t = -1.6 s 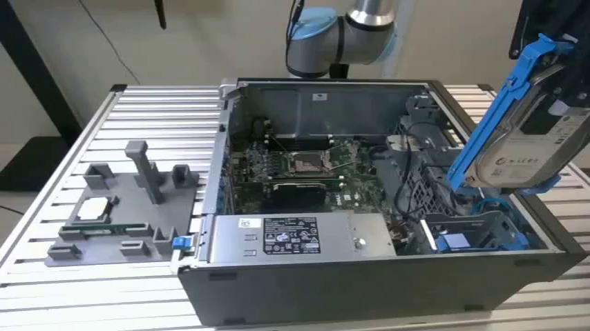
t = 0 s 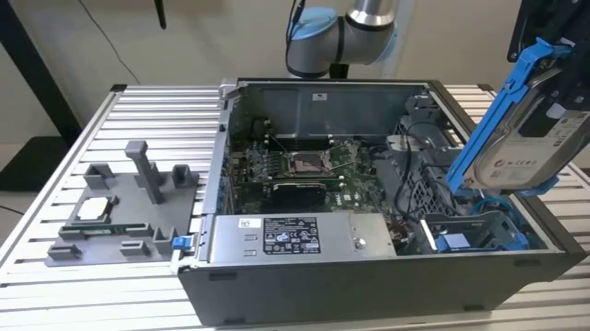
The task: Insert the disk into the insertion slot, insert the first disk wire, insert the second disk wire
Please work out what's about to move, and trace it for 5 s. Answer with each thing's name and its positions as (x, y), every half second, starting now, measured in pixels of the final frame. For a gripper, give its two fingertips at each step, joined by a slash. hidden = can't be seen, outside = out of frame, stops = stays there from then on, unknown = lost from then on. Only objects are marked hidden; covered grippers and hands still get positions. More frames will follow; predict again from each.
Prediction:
hard disk in blue caddy: (543, 124) (542, 126) (541, 127) (540, 129) (539, 130) (538, 132) (537, 133) (536, 134) stops
gripper: (522, 124)/(522, 124) (521, 125)/(521, 125) (520, 127)/(520, 127) (519, 129)/(519, 129) (517, 132)/(517, 132) (516, 134)/(516, 134) (516, 135)/(516, 135) (515, 136)/(515, 136) stops

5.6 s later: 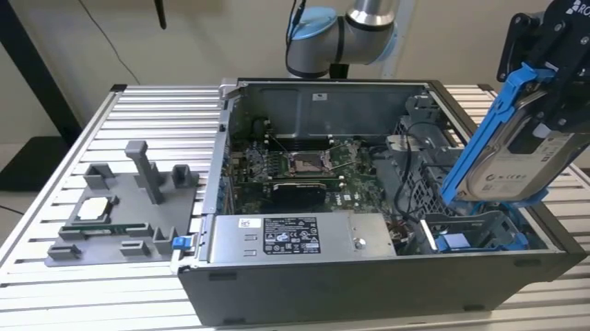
hard disk in blue caddy: (532, 140) (531, 141) (530, 143) (528, 145) (527, 147) (524, 150) (522, 154) (520, 156) (518, 159) stops
gripper: (511, 141)/(511, 141) (510, 142)/(510, 142) (509, 144)/(509, 144) (509, 145)/(509, 145) (507, 147)/(507, 147) (504, 151)/(504, 151) (502, 154)/(502, 154) (501, 156)/(501, 156) (499, 159)/(499, 159) stops

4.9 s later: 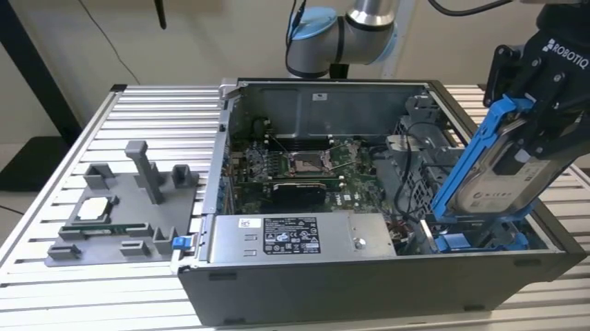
hard disk in blue caddy: (516, 163) (516, 163) (515, 165) (514, 168) (512, 171) (510, 175) (508, 176) (506, 177) (505, 179) stops
gripper: (497, 162)/(497, 162) (496, 163)/(496, 163) (496, 164)/(496, 164) (495, 167)/(495, 167) (495, 171)/(495, 171) (493, 174)/(493, 174) (490, 175)/(490, 175) (488, 176)/(488, 176) (487, 177)/(487, 177) stops

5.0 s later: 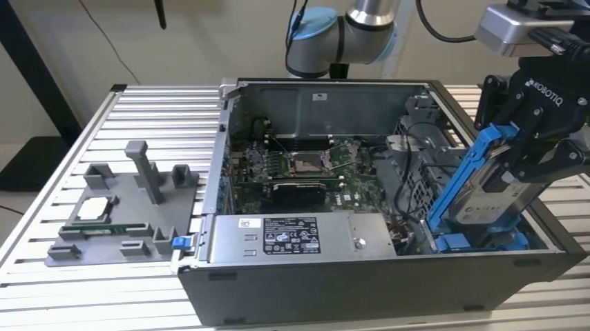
hard disk in blue caddy: (503, 182) (502, 183) (502, 185) (499, 187) (495, 191) (492, 196) (488, 200) (488, 202) (486, 205) (477, 216) (468, 227)
gripper: (486, 180)/(486, 180) (486, 181)/(486, 181) (484, 182)/(484, 182) (482, 185)/(482, 185) (479, 190)/(479, 190) (476, 195)/(476, 195) (472, 199)/(472, 199) (472, 200)/(472, 200) (472, 200)/(472, 200) (460, 167)/(498, 223) (463, 162)/(502, 218)

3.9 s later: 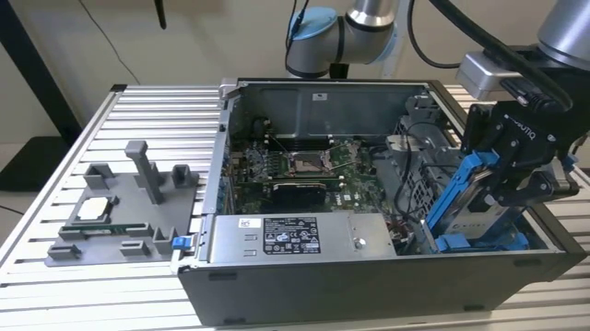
hard disk in blue caddy: (488, 202) (479, 214) (470, 225) (461, 236) (452, 248) stops
gripper: (472, 200)/(472, 200) (460, 167)/(498, 223) (462, 164)/(501, 220) (467, 155)/(509, 211) (472, 146)/(517, 202) (476, 140)/(522, 196) (475, 137)/(521, 193) (472, 136)/(516, 191) (468, 136)/(511, 190) (462, 136)/(503, 188) (459, 136)/(498, 187)

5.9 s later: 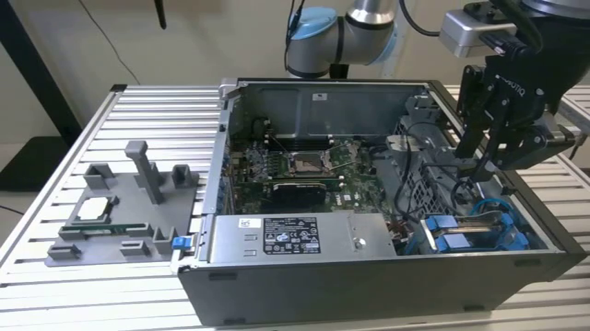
gripper: (458, 136)/(496, 186) (457, 136)/(495, 186) (457, 136)/(494, 187) (456, 138)/(492, 189) (455, 140)/(490, 191) (455, 143)/(490, 194) stops

